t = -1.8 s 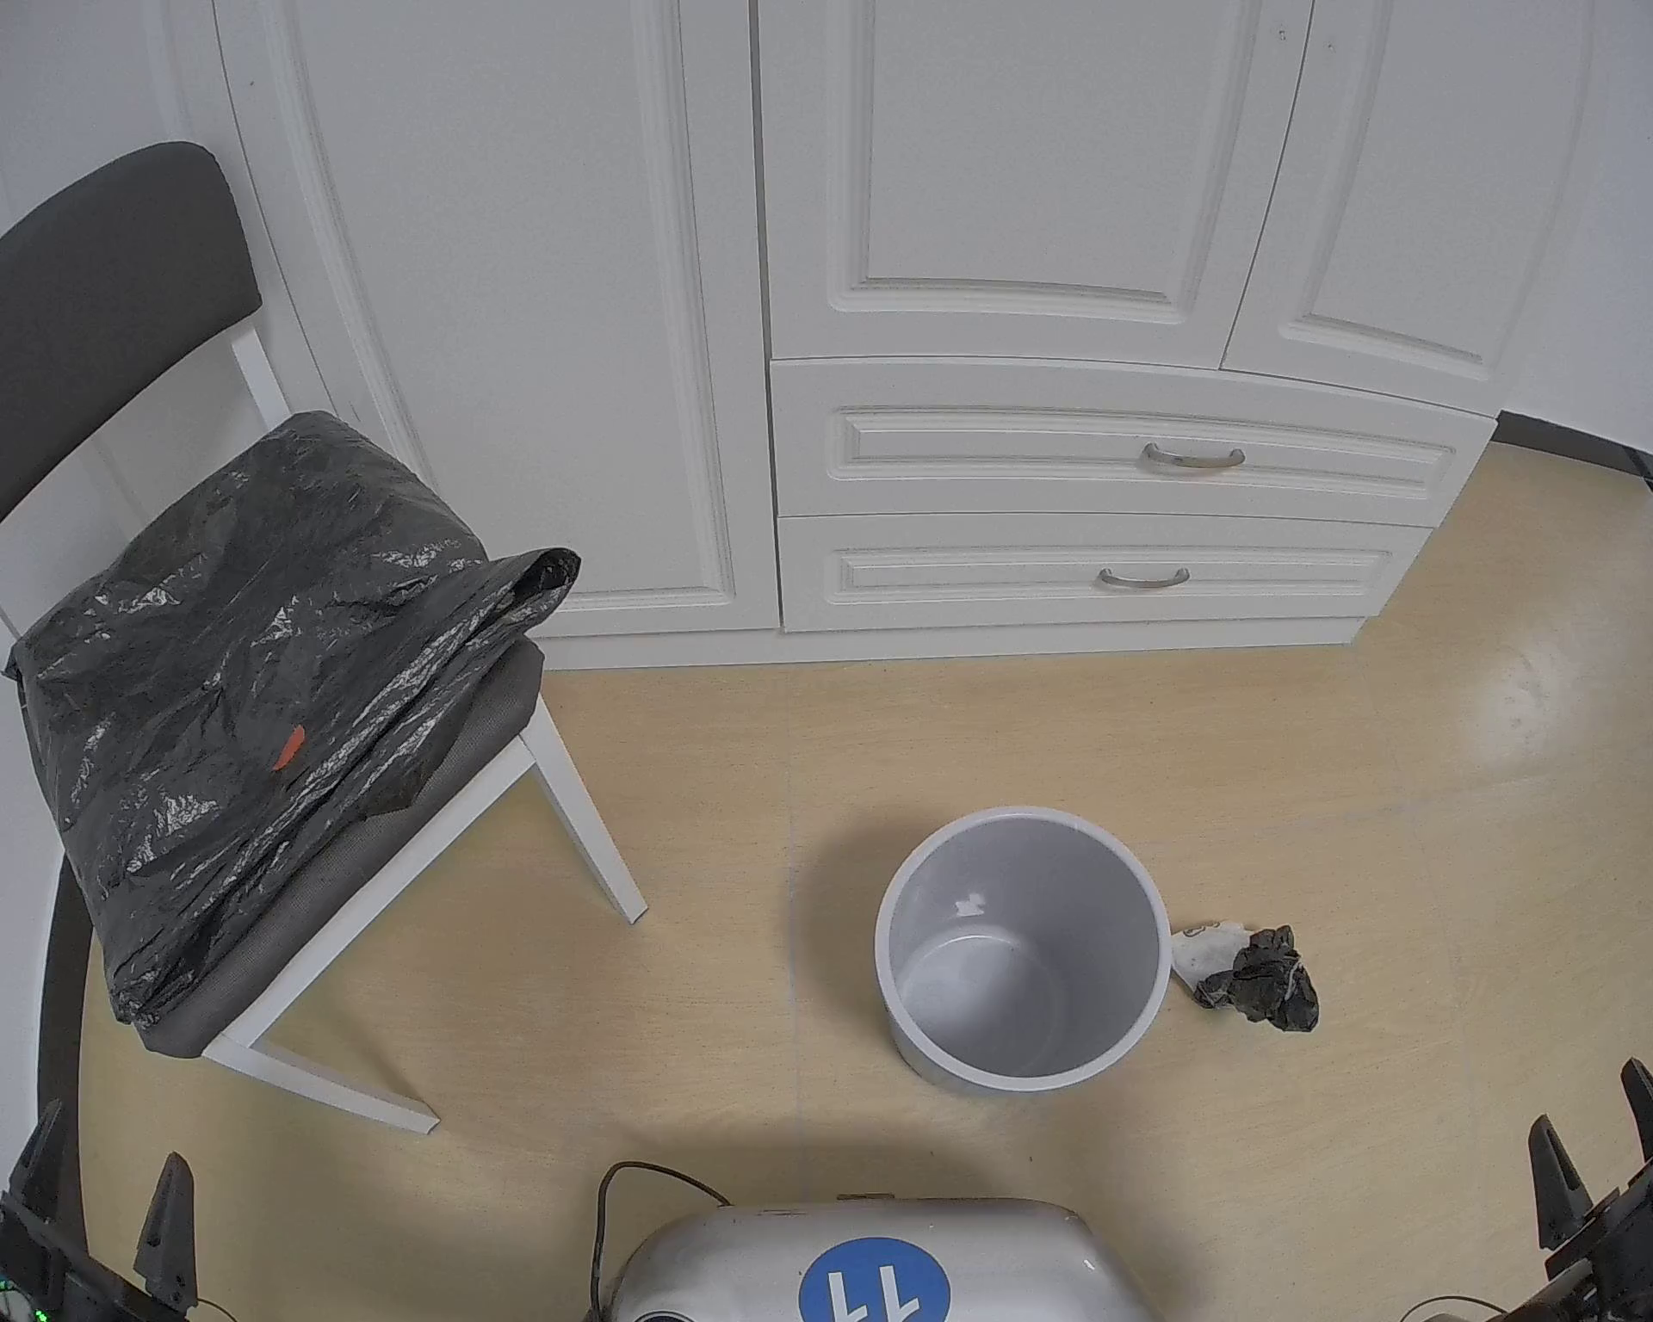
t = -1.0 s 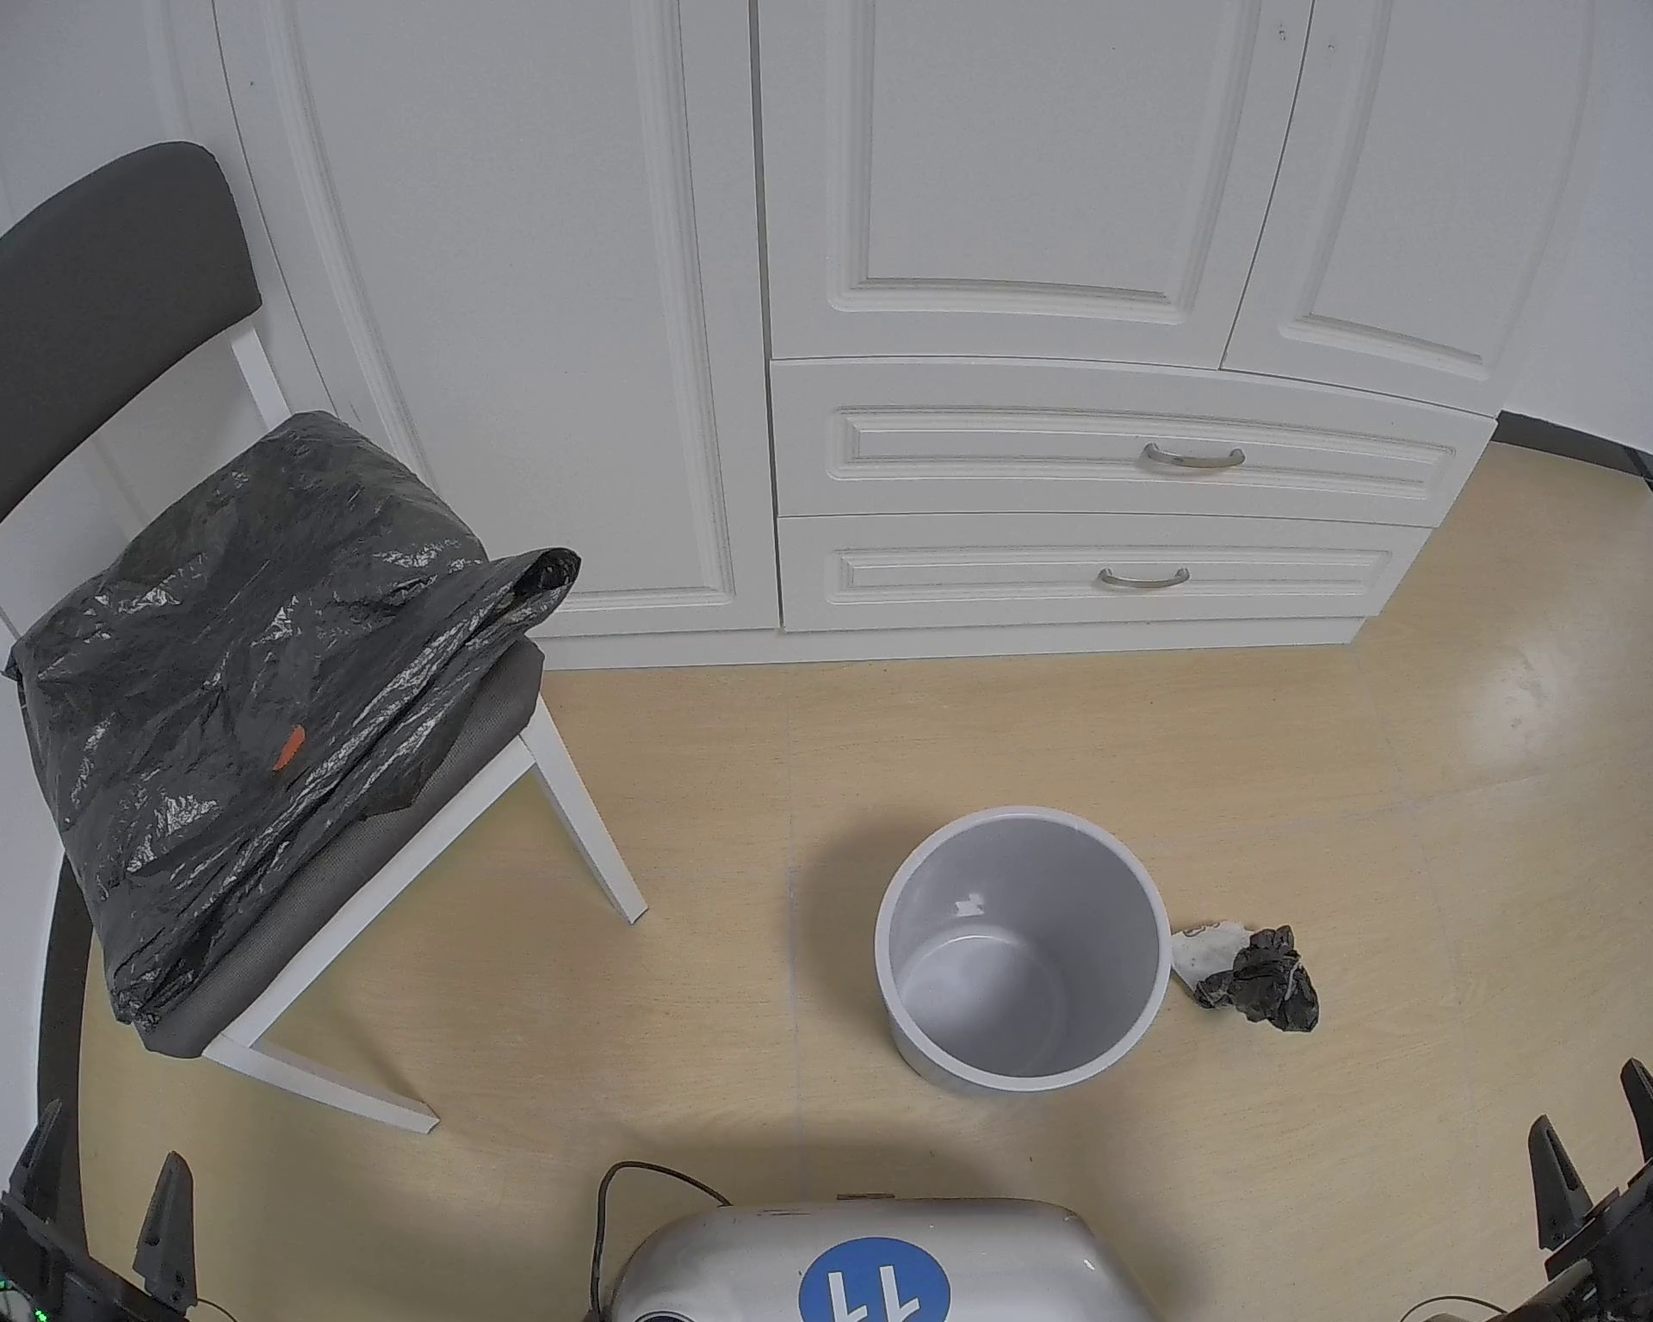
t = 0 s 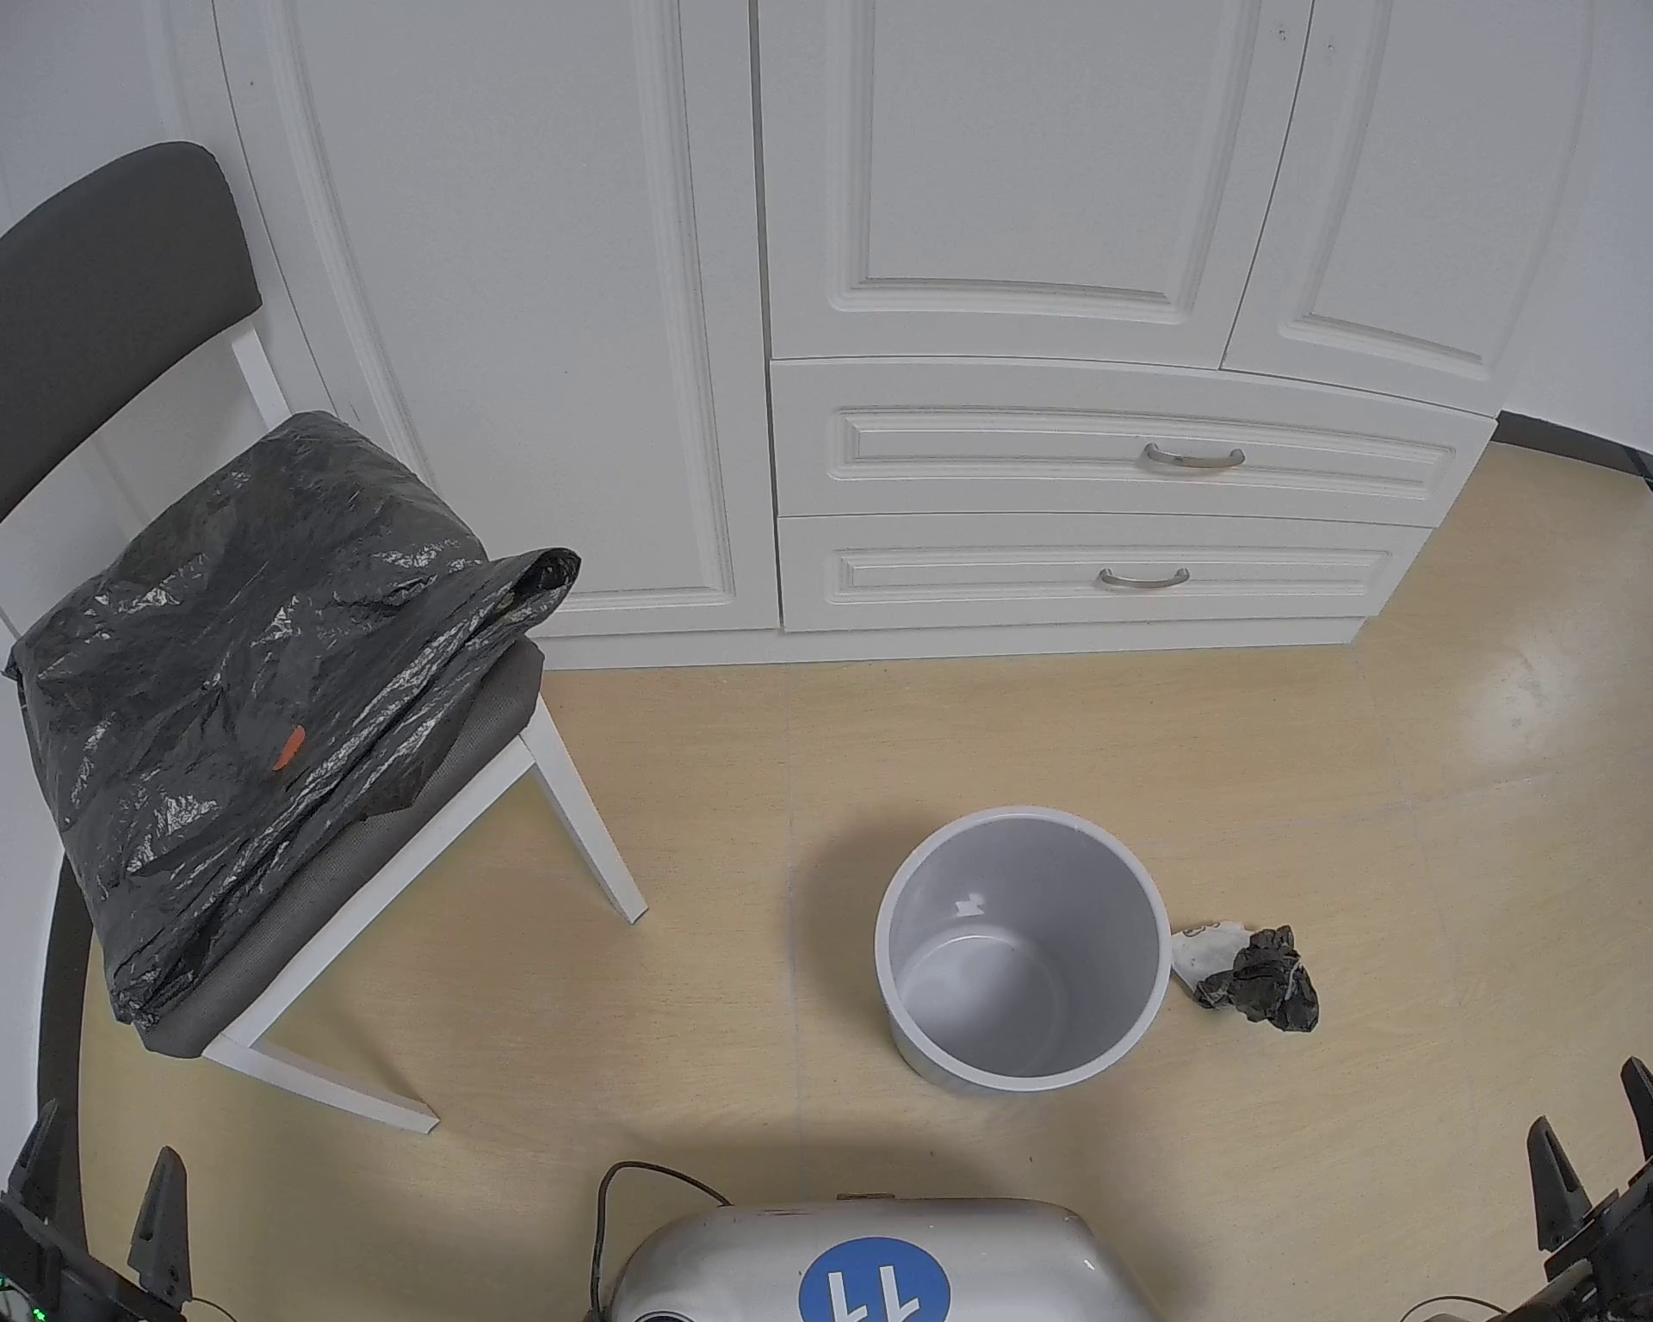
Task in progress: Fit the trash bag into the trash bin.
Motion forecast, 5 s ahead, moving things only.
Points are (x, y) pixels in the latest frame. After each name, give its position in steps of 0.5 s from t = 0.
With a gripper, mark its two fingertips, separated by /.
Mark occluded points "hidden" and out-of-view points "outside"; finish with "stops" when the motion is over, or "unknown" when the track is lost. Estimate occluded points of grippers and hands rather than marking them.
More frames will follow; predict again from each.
black trash bag: (266, 687) (266, 687) (266, 687) (266, 687) (266, 687) (268, 685) (270, 683) (294, 677) (312, 677) stops
robot's left gripper: (65, 1112)/(174, 1157) outside/(76, 1092) outside/(92, 925) (78, 849)/(200, 902) (104, 867)/(223, 917) (101, 831)/(222, 893) (120, 831)/(240, 894) (144, 780)/(264, 836) (210, 793)/(335, 866) (181, 727)/(306, 805) (178, 721)/(296, 794)
robot's right gripper: (1538, 1125)/(1624, 1068) (1606, 1074)/outside (1572, 952)/outside (1480, 944)/(1568, 869) (1464, 946)/(1553, 871) (1471, 941)/(1560, 865) (1478, 933)/(1566, 859) (1485, 922)/(1574, 851) (1489, 918)/(1577, 849) stops

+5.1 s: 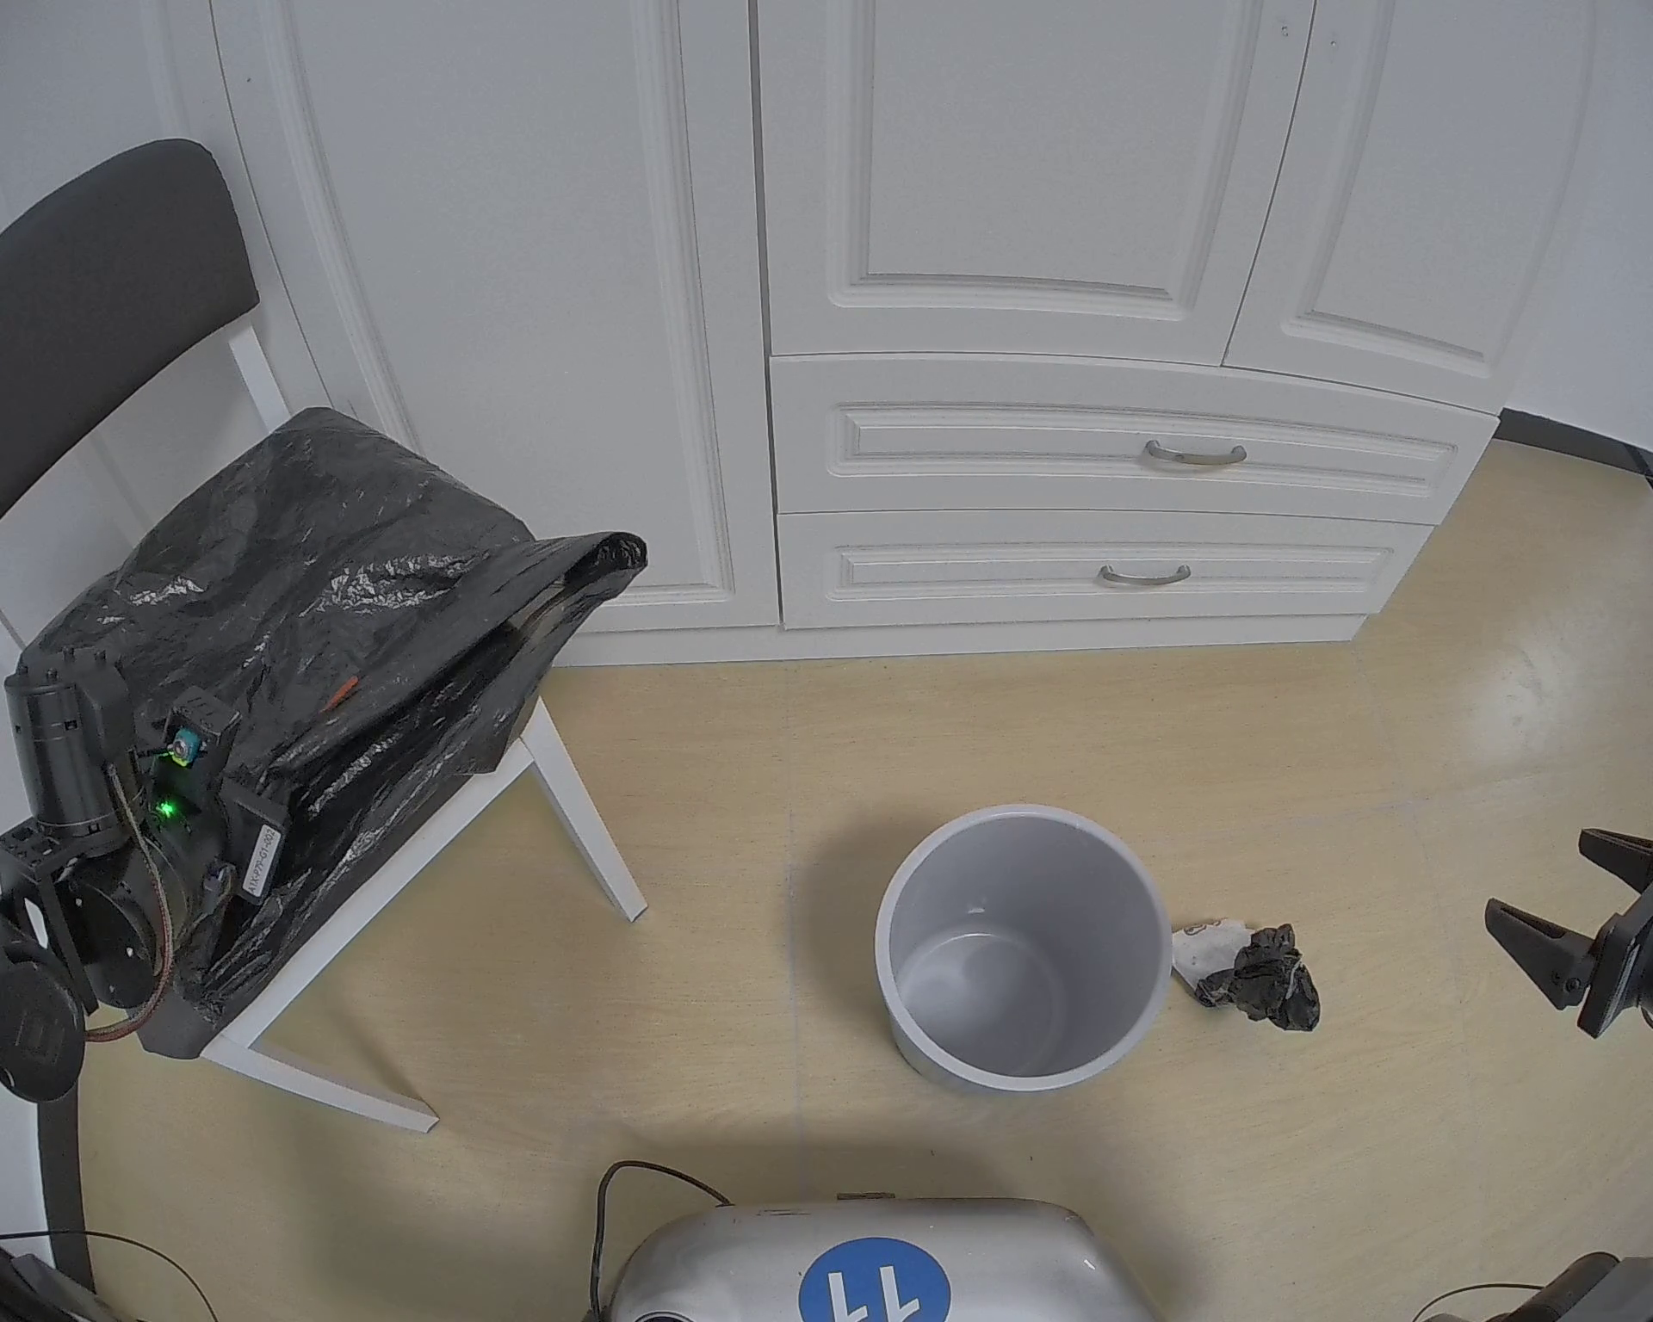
black trash bag: (315, 679) (319, 679) (327, 682) (394, 670) (508, 628) (659, 516) (718, 455) (615, 466) (486, 492) (435, 516) (492, 511)
robot's left gripper: (195, 729)/(281, 783) (243, 668)/(250, 672) (259, 713)/(267, 713) (283, 694)/(292, 694) (448, 454)/(458, 452) (522, 231)/(530, 221) (502, 109)/(510, 97) outside outside outside outside
robot's right gripper: (1493, 908)/(1582, 841) (1492, 910)/(1581, 842) (1495, 903)/(1584, 835) (1490, 901)/(1578, 830) (1426, 851)/(1516, 809) (1184, 853)/(1306, 813) (1003, 837)/(1126, 877) (958, 664)/(1043, 741) (840, 859)/(950, 875) (714, 1065)/(855, 1031) (714, 925)/(860, 938)

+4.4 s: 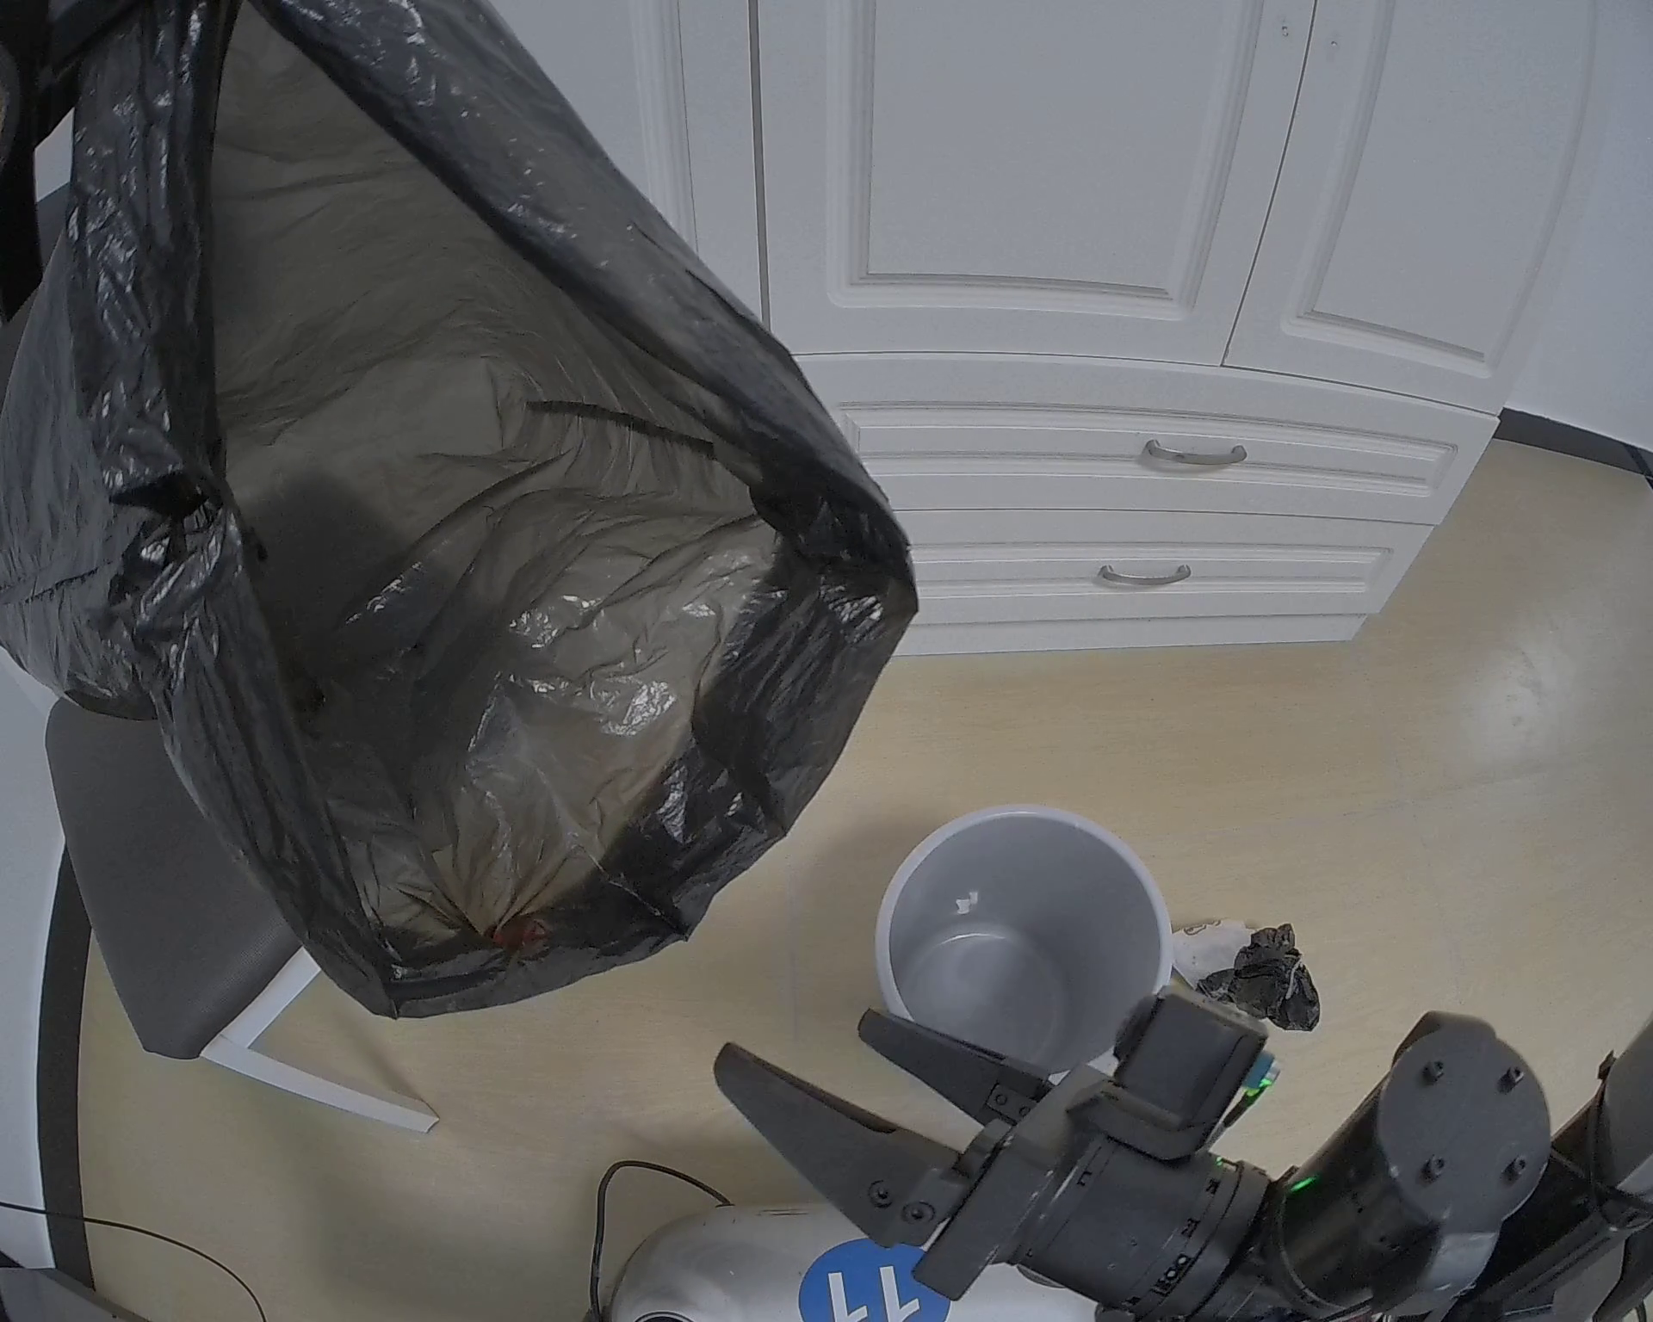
black trash bag: (423, 516) (480, 512) (537, 508) (594, 504) (774, 614) (954, 725) (1111, 811) (1175, 784) (1204, 794) (1180, 843) (1110, 882)
robot's left gripper: outside outside outside outside outside (658, 473)/(672, 469) (798, 758)/(811, 759) (873, 619)/(885, 617) (918, 623)/(929, 620) (885, 750)/(944, 744) (735, 825)/(920, 829)
robot's right gripper: (729, 1063)/(867, 1024) (705, 961)/(852, 965) (752, 829)/(891, 865) (841, 820)/(851, 823) (987, 705)/(995, 705) (1195, 800)/(1202, 799) (1407, 695)/(1411, 695) (1414, 714)/(1419, 713) (1418, 780)/(1421, 776) (1292, 899)/(1297, 893) (1204, 882)/(1211, 877)

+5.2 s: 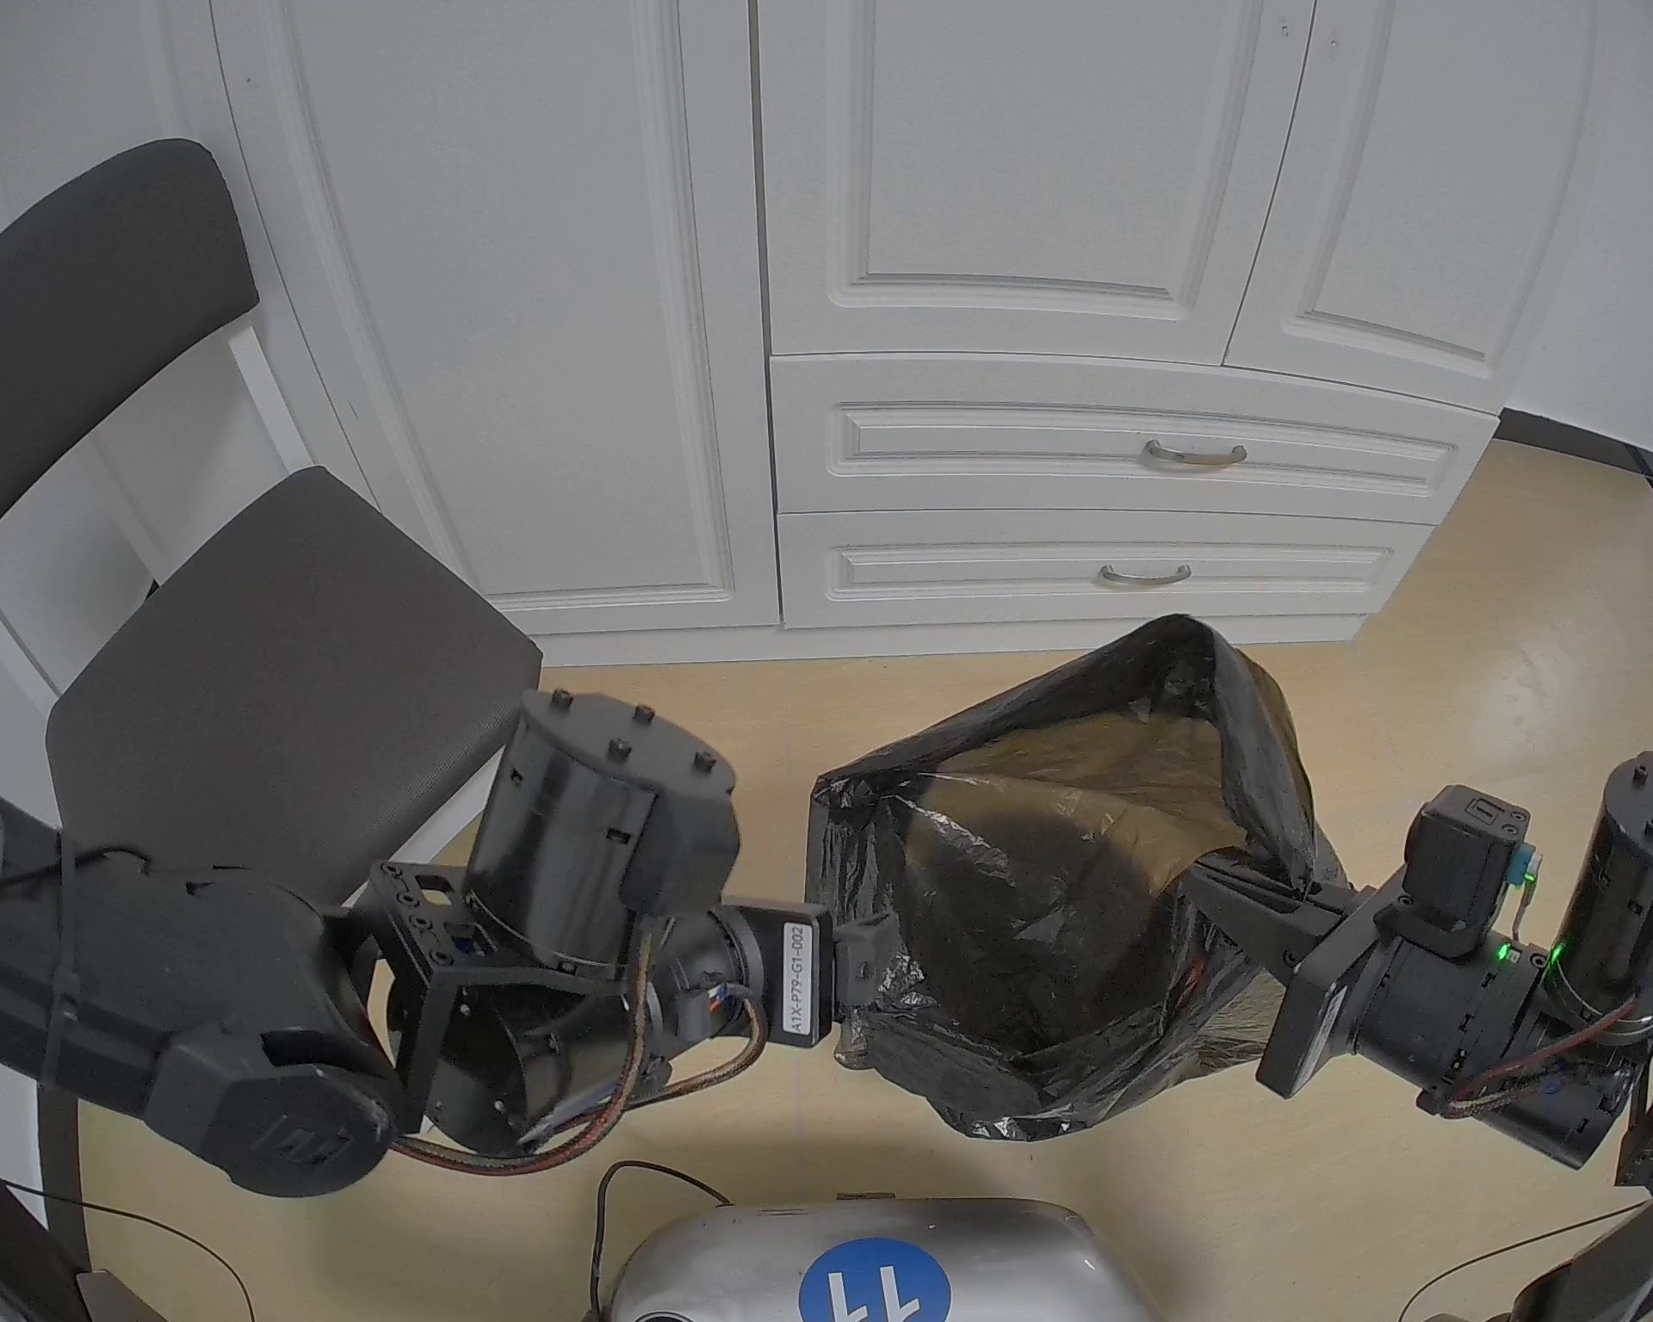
robot's left gripper: (698, 908)/(883, 930) (767, 989)/(936, 984) (761, 1010)/(914, 995) (811, 1006)/(951, 957) (834, 984)/(965, 918) (875, 979)/(917, 959) (846, 934)/(853, 931) (822, 859)/(830, 857) stops
robot's right gripper: (1195, 878)/(1203, 873) (1175, 824)/(1183, 821) (1176, 815)/(1184, 813) (1177, 809)/(1185, 807) (1178, 809)/(1185, 806) (1179, 813)/(1186, 811) (1211, 894)/(1219, 889) (1239, 989)/(1249, 977) (1211, 1026)/(1349, 869) (1310, 1032)/(1426, 866) (1397, 888)/(1481, 786)

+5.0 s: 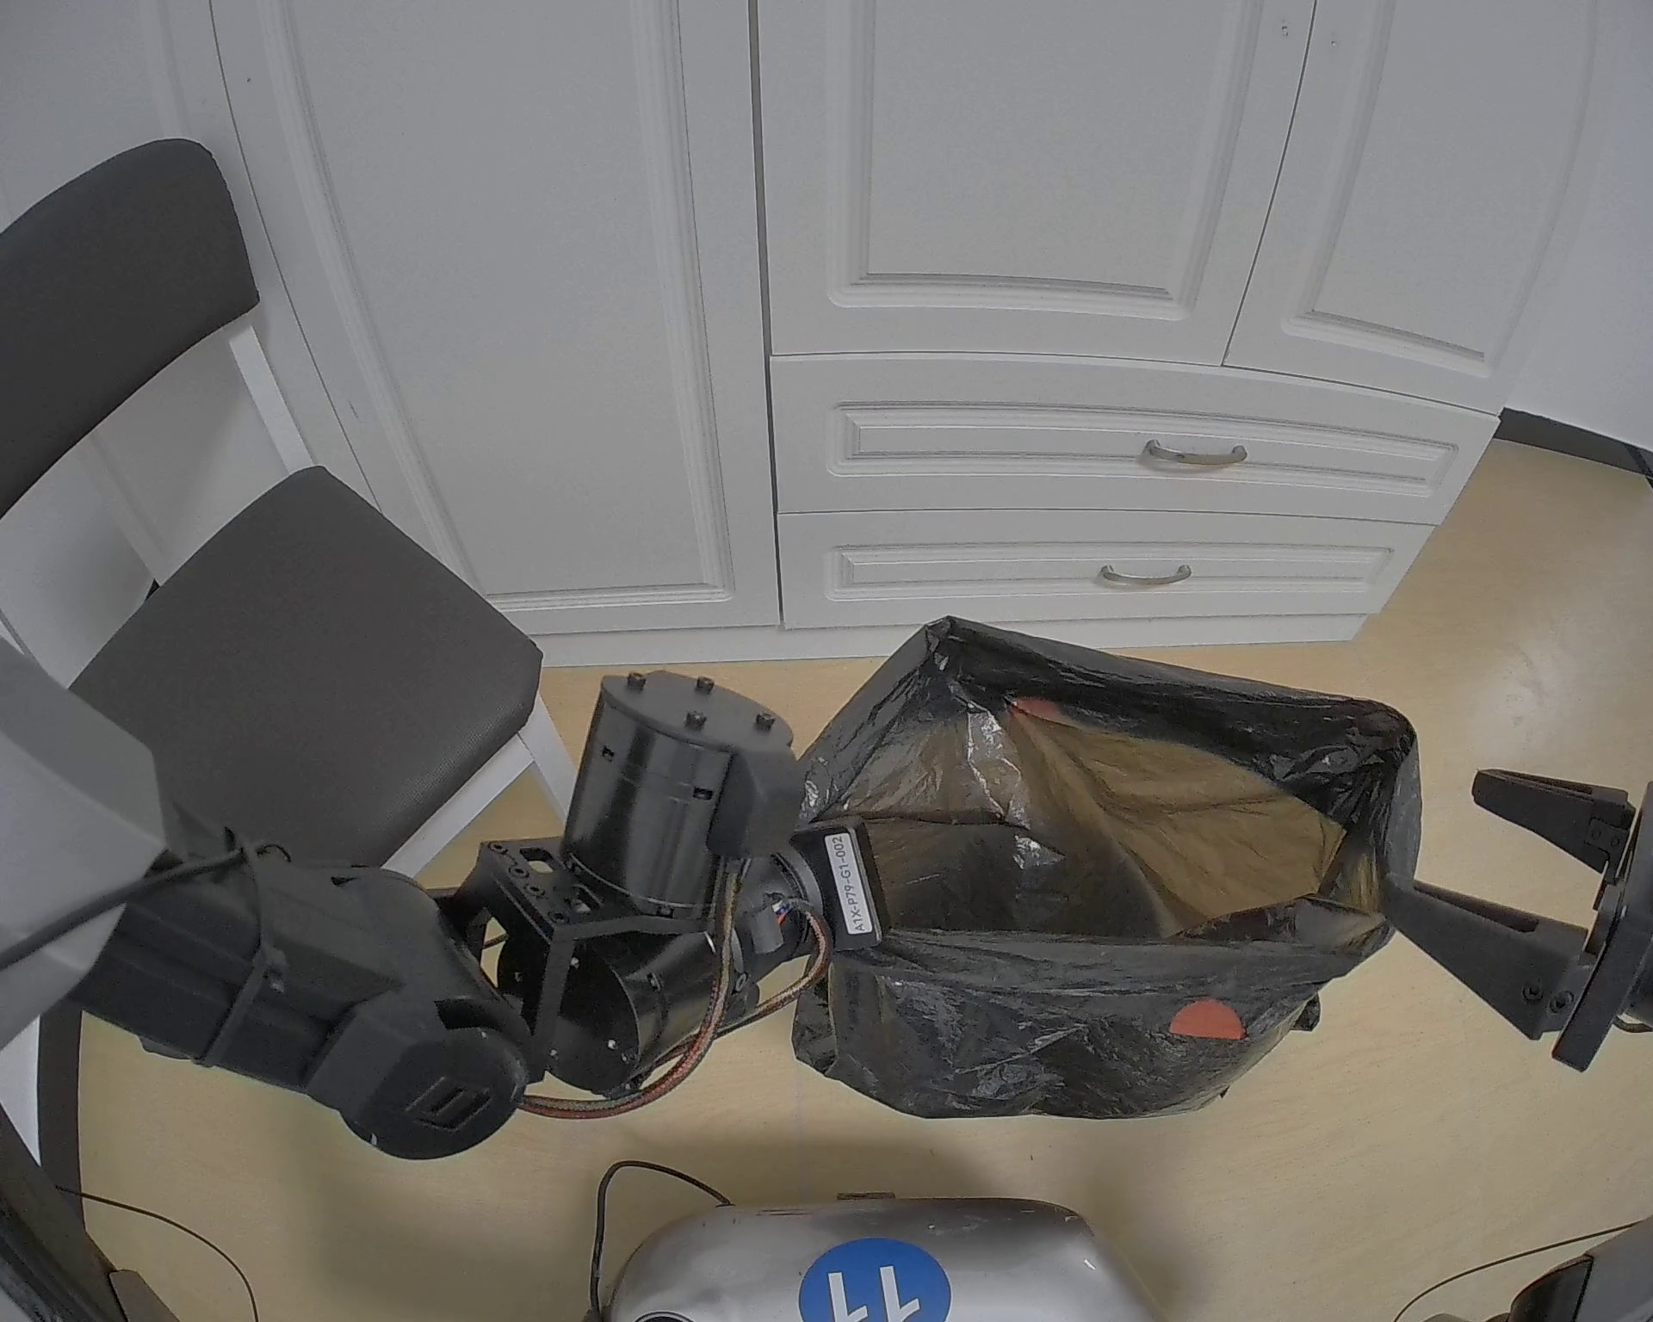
black trash bag: (1098, 878) (1073, 918) (1048, 957) (1026, 976) (1011, 966) (1002, 966) (1012, 955) (1038, 917) (1144, 754) (1196, 744) (1183, 866)
robot's left gripper: (826, 857)/(835, 855) (824, 854)/(834, 853) (821, 846)/(831, 845) (818, 829)/(828, 827) (812, 805)/(822, 803) (811, 797)/(820, 795) (812, 782)/(821, 780) (840, 716)/(851, 713) (895, 638)/(906, 634) (979, 791)/(990, 789) (940, 975)/(950, 976)
robot's right gripper: (1397, 888)/(1481, 786) (1357, 870)/(1465, 795) (1311, 1002)/(1425, 915) (1255, 1120)/(1364, 1047) (1219, 1137)/(1325, 1083) (1180, 1120)/(1266, 1094) (1244, 1107)/(1249, 1106) (1329, 930)/(1332, 930) (1440, 717)/(1442, 719) (1463, 637)/(1466, 640) (1455, 695)/(1458, 697)

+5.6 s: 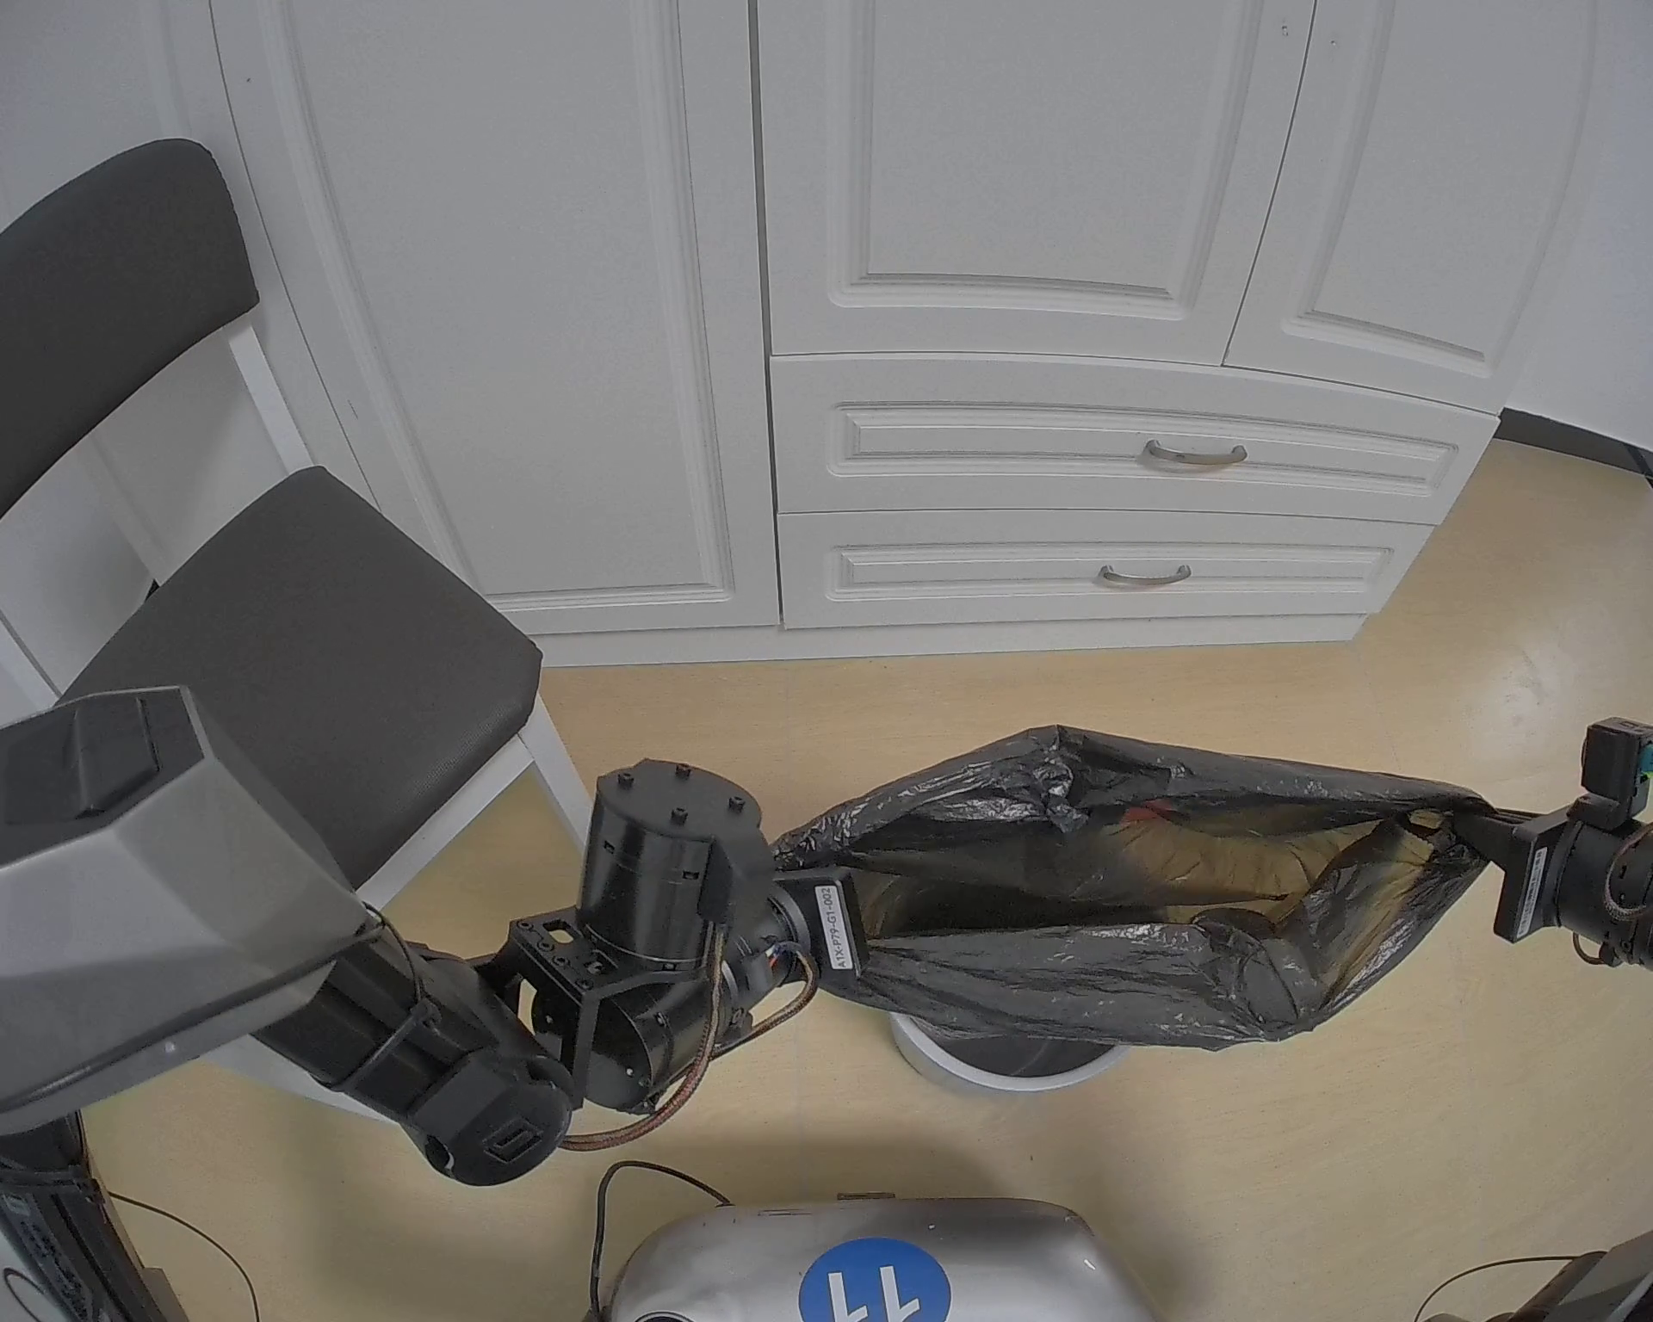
black trash bag: (1126, 886) (1128, 889) (1145, 869) (1143, 910) (1111, 940) (1100, 945) (1100, 942) (1101, 929) (1077, 909) (1073, 924) (1043, 940)
robot's left gripper: (821, 880)/(829, 879) (814, 825)/(822, 824) (872, 784)/(880, 784) (850, 863)/(858, 864) (792, 892)/(800, 892) (784, 885)/(792, 885) (786, 874)/(794, 875) (814, 885)/(822, 886) (876, 910)/(884, 911) (892, 893)/(900, 894) (861, 853)/(868, 853)
robot's right gripper: (1461, 819)/(1466, 817) (1482, 843)/(1487, 840) (1465, 821)/(1470, 817) (1468, 838)/(1473, 833) (1484, 877)/(1490, 872) (1463, 906)/(1469, 900) (1457, 911)/(1463, 905) (1391, 787)/(1396, 781) (1101, 855)/(1108, 849) (978, 899)/(986, 894) (979, 850)/(987, 850)

